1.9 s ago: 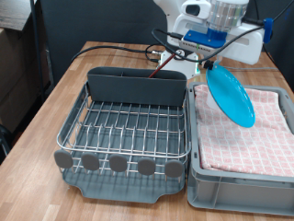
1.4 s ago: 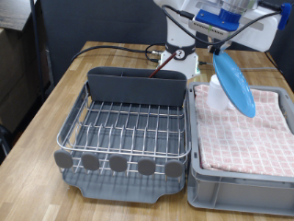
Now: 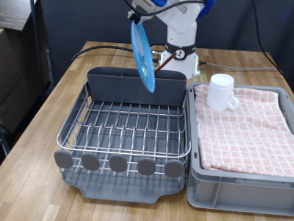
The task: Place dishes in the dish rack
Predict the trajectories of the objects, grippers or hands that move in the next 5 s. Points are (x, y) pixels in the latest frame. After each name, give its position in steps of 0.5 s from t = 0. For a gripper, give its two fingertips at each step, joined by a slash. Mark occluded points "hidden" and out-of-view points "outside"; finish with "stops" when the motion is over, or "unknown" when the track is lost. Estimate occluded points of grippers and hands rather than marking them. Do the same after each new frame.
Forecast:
blue plate: (143, 56) (126, 60) (110, 64) (96, 69) (94, 81) (92, 92) (95, 100) (98, 106) (100, 110) (101, 113) (99, 116)
gripper: (132, 19)/(133, 20) (116, 17)/(116, 17) (97, 24)/(97, 24) (86, 32)/(87, 33) (81, 47)/(81, 47) (83, 58)/(83, 58) (85, 67)/(86, 67) (89, 74)/(89, 74) (92, 78)/(92, 78) (92, 80)/(93, 80) (94, 82)/(101, 86)

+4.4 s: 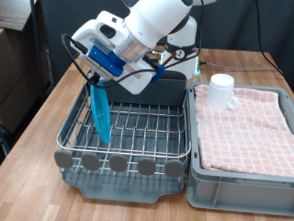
blue plate: (101, 112) (100, 116) (96, 116) stops
gripper: (92, 80)/(93, 80) (95, 82)/(97, 84) (93, 79)/(112, 90) (88, 62)/(119, 77) (99, 51)/(131, 66) (145, 47)/(179, 56) (183, 50)/(218, 55) (196, 55)/(229, 55) (218, 55)/(250, 54) (240, 48)/(270, 48) (243, 50)/(270, 49)

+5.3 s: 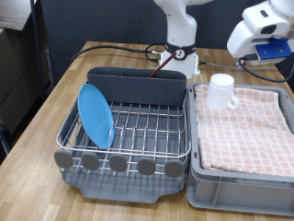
gripper: (240, 64)/(266, 61) (242, 83)/(264, 76) (238, 84)/(258, 76) (232, 92)/(250, 84) (227, 98)/(244, 88) (226, 100)/(242, 90) (229, 102)/(245, 92) (228, 102)/(244, 92) (228, 102)/(243, 93) (231, 100)/(236, 97) (234, 97)/(235, 96)

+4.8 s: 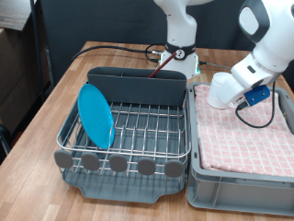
white mug: (223, 91) (221, 87) (219, 82) (214, 79) (199, 84) (190, 96) (189, 97) (187, 104) (183, 118) (178, 131) (176, 148)
gripper: (233, 99)/(235, 98) (235, 92)/(237, 92) (231, 85)/(233, 85) (224, 85)/(227, 85) (208, 86)/(210, 86) (201, 98)/(204, 98) (201, 97)/(204, 97) (199, 105)/(202, 106) (194, 120)/(197, 120) (188, 133)/(191, 133) (184, 149)/(188, 149)

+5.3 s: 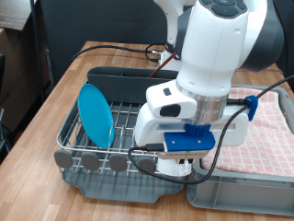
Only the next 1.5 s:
white mug: (174, 157) (171, 169) (174, 177) (174, 179)
gripper: (182, 159)/(185, 159) (178, 173)/(181, 173) (175, 175)/(184, 175) (169, 174)/(202, 171)

